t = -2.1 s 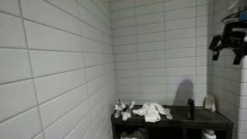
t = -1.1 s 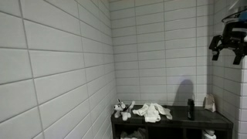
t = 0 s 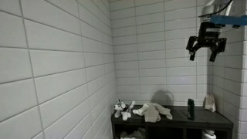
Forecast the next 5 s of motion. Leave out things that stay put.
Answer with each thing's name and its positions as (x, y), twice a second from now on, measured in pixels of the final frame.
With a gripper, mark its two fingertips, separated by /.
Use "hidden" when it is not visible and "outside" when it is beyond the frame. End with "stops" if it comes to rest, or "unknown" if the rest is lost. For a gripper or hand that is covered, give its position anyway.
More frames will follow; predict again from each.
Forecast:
black robot gripper: (192, 60)/(212, 61) (178, 68)/(197, 68) (166, 73)/(185, 73) (163, 76)/(181, 77) (160, 79)/(177, 81) (160, 78)/(176, 82) (161, 79)/(176, 84) (162, 82)/(177, 87) (162, 86)/(177, 91) (162, 89)/(178, 93) (161, 88)/(178, 92)

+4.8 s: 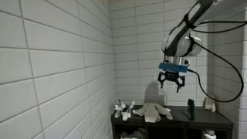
black robot gripper: (161, 88)/(178, 92) (161, 88)/(178, 92) (161, 88)/(178, 92) (161, 88)/(178, 92) (161, 91)/(176, 96) (161, 98)/(174, 104) (160, 102)/(173, 109) (160, 105)/(172, 112) (160, 107)/(173, 114) (160, 109)/(173, 115) (162, 111)/(176, 116)

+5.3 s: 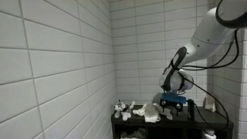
white cloth garment: (152, 112) (154, 112) (154, 112) (154, 112) (155, 112) (158, 112) (160, 113) (162, 113) (163, 113) stops
black robot gripper: (163, 112)/(177, 116) (169, 114)/(175, 115) (171, 114)/(174, 115) (172, 114)/(174, 114) (176, 111)/(178, 112) (179, 110)/(181, 110) (182, 110)/(183, 110) (184, 110)/(186, 110) (186, 111)/(188, 111) (188, 111)/(190, 112) (184, 109)/(193, 111)

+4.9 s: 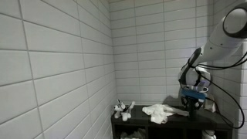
dark green bottle: (192, 111) (192, 111) (192, 111) (192, 111) (192, 111) (192, 111) (195, 119) hidden hidden hidden hidden
black robot gripper: (186, 110)/(194, 112) (179, 107)/(193, 110) (176, 107)/(190, 111) (175, 104)/(189, 109) (173, 96)/(187, 100) (173, 94)/(188, 98) (175, 99)/(191, 102) (175, 102)/(191, 104) (174, 111)/(191, 112) (174, 117)/(192, 118) (165, 114)/(183, 118)

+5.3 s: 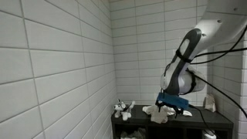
black robot gripper: (159, 112)/(176, 118) (158, 109)/(171, 116) (160, 112)/(168, 117) (164, 114)/(166, 115) (164, 123)/(172, 124) (165, 130)/(181, 131) (168, 131)/(187, 131) (170, 127)/(189, 128) (172, 125)/(191, 126) stops

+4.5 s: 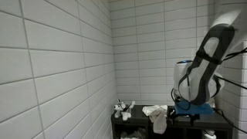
black robot gripper: (173, 125)/(192, 126) (173, 125)/(192, 126) (173, 125)/(192, 126) (173, 125)/(192, 126) (173, 125)/(192, 126) (171, 119)/(190, 122) (173, 111)/(191, 119) (176, 105)/(190, 115) (175, 101)/(185, 112) (172, 97)/(181, 107) (171, 98)/(179, 107)

